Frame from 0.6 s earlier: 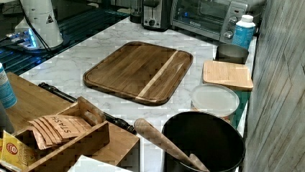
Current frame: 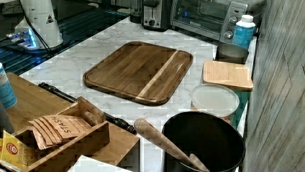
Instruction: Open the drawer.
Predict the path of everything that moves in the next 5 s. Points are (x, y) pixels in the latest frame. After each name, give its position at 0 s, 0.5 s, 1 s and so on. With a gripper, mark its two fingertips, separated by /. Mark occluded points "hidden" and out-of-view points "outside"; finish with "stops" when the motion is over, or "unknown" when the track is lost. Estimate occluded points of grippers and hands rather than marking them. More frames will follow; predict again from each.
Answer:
black two-finger gripper: outside outside outside (114, 40)/(148, 36) (103, 59)/(135, 52) (90, 81)/(118, 72) (84, 92)/(113, 83) (80, 100)/(112, 92) (77, 105)/(112, 100) (75, 108)/(109, 105) (74, 108)/(108, 104)

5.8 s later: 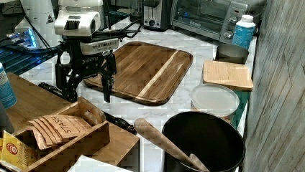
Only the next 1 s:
wooden drawer with black handle: (49, 141) (71, 123) (93, 105)
black two-finger gripper: (74, 106)/(107, 102) (95, 92)/(125, 87) (116, 78)/(143, 72)

